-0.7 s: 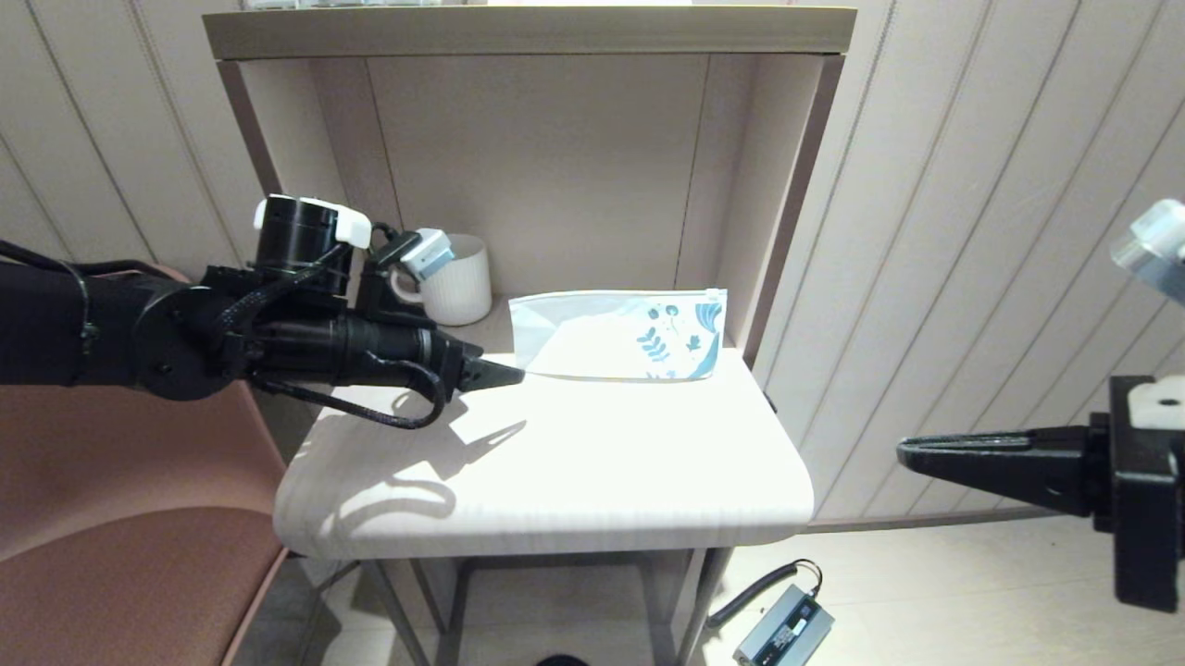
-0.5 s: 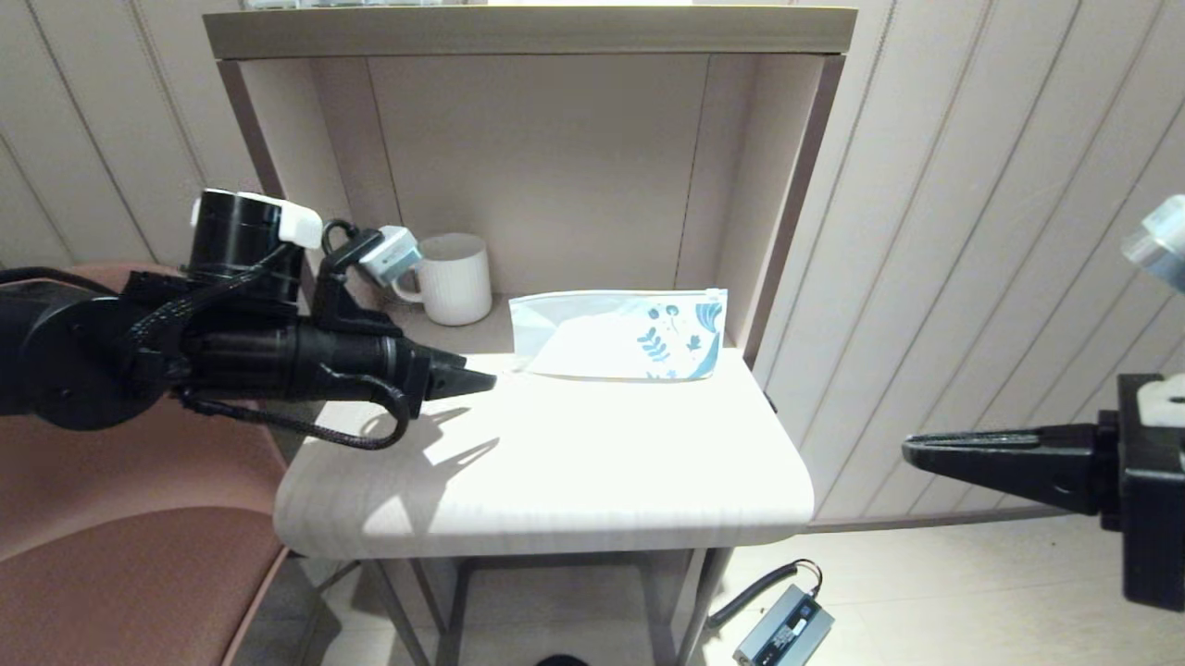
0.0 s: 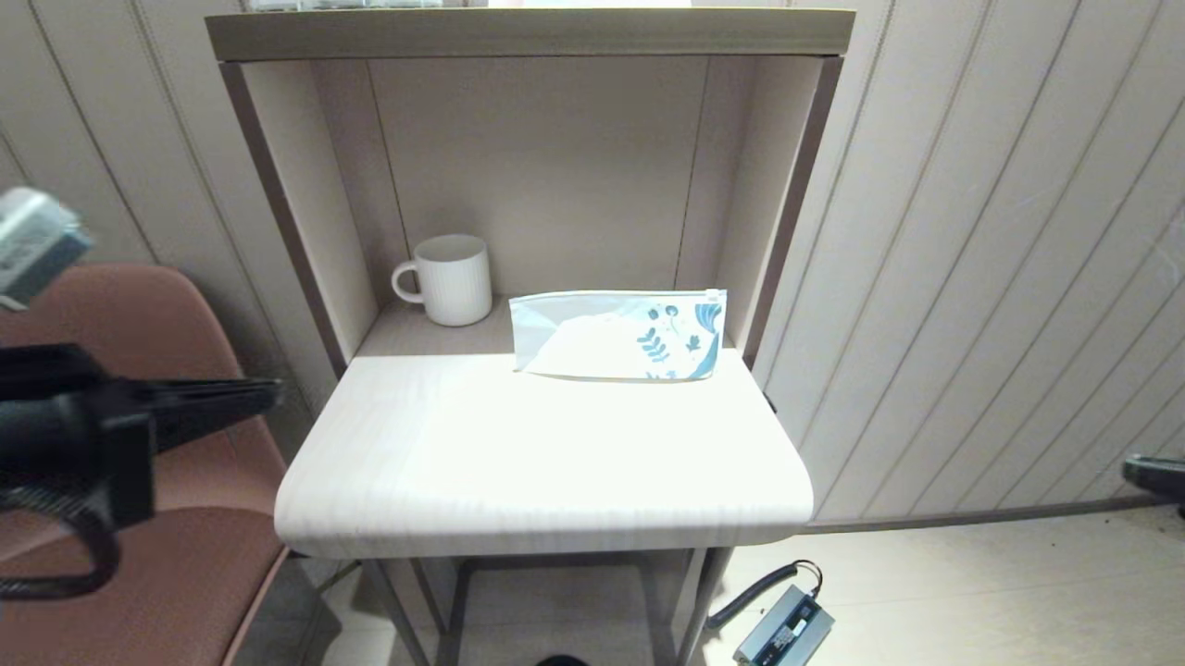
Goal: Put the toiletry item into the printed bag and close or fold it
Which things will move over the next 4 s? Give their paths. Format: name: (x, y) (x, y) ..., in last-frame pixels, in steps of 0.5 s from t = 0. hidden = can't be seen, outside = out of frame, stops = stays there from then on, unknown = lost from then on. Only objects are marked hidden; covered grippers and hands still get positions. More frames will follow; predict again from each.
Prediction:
robot's left gripper: (239, 392) outside outside outside outside outside outside stops
robot's right gripper: (1166, 476) outside outside outside outside outside outside stops

